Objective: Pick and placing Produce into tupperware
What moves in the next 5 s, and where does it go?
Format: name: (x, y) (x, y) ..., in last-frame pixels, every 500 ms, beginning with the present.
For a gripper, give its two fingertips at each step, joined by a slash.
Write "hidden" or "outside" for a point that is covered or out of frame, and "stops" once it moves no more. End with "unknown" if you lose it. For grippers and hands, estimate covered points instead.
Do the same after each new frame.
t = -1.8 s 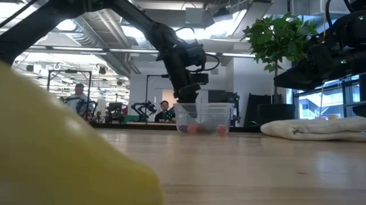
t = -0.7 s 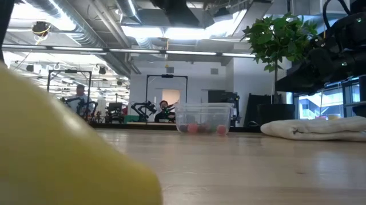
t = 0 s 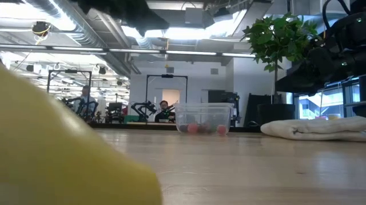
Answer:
robot's left gripper: (170, 26)/(170, 26) (159, 34)/(158, 33) (150, 49)/(146, 45) (151, 51)/(144, 44) (152, 55)/(149, 52) (150, 62)/(152, 53) (152, 34)/(141, 26) outside outside outside outside

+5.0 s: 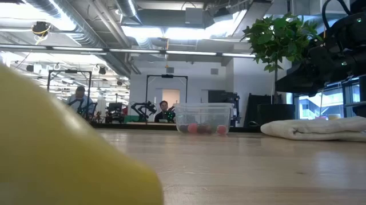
yellow lemon: hidden hidden hidden hidden hidden hidden hidden hidden (97, 39) (187, 45) (203, 69)
robot's left gripper: outside outside outside outside outside outside outside outside (121, 52)/(113, 44) (191, 54)/(196, 52) (206, 71)/(213, 68)

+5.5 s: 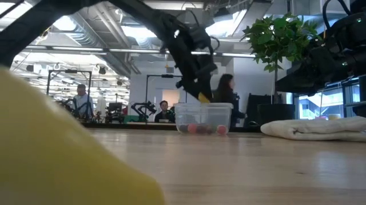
yellow lemon: (203, 97) (204, 112) (204, 113) (204, 114) (206, 119) (206, 122) stops
robot's left gripper: (204, 101)/(211, 99) (204, 117)/(211, 116) (203, 118)/(210, 117) (203, 118)/(211, 117) (203, 118)/(211, 116) (204, 108)/(213, 106) (207, 38)/(212, 30) outside outside outside outside

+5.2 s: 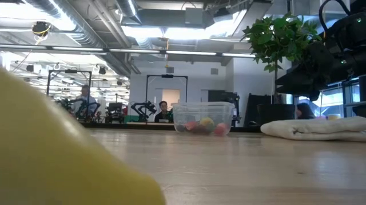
yellow lemon: (27, 166) (27, 166) (27, 165) (27, 165) (27, 164) (43, 162) (63, 158) (51, 158) (75, 158) (84, 158) (120, 161)
robot's left gripper: outside (100, 15)/outside (50, 90)/outside (30, 121)/outside (47, 125)/outside (61, 141)/outside (94, 137)/outside (95, 156)/outside (90, 204)/outside (96, 204)/outside outside

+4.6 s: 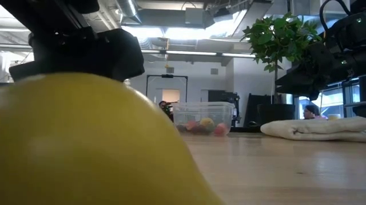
yellow lemon: (83, 158) (126, 161) (175, 158) (212, 154) (232, 155) (256, 156) (261, 157) (254, 158) (251, 158) (241, 159) (240, 159)
robot's left gripper: outside outside outside outside outside (133, 203)/(131, 204) (130, 204)/outside outside outside outside outside
robot's right gripper: (274, 84)/(275, 91) (274, 84)/(275, 91) (274, 84)/(275, 91) (274, 83)/(275, 90) (271, 43)/(270, 54) (283, 2)/(273, 15) (279, 36)/(269, 48) (323, 76)/(304, 89) (331, 37)/(296, 70) outside/(302, 82) outside/(289, 77)

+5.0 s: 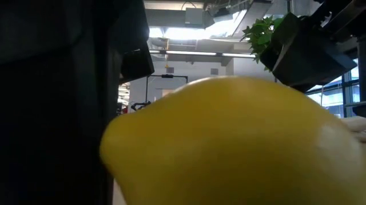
yellow lemon: (240, 159) (237, 159) (240, 159) (243, 158) (256, 155) (238, 155) (221, 154) (196, 153) (169, 150) (169, 119) (170, 88)
robot's left gripper: outside outside outside outside (143, 194)/(139, 197) (136, 198)/(134, 200) (130, 200)/(130, 200) (127, 201)/(126, 201) outside (125, 203)/(123, 204) (35, 187)/(21, 193)
robot's right gripper: outside/(287, 78) outside/(255, 62) outside/(259, 80) outside/(228, 142) outside/(220, 170) outside/(210, 176) outside/(207, 176) (195, 174)/(168, 140) (132, 180)/(138, 143) (131, 176)/(137, 146) (146, 139)/(148, 130)

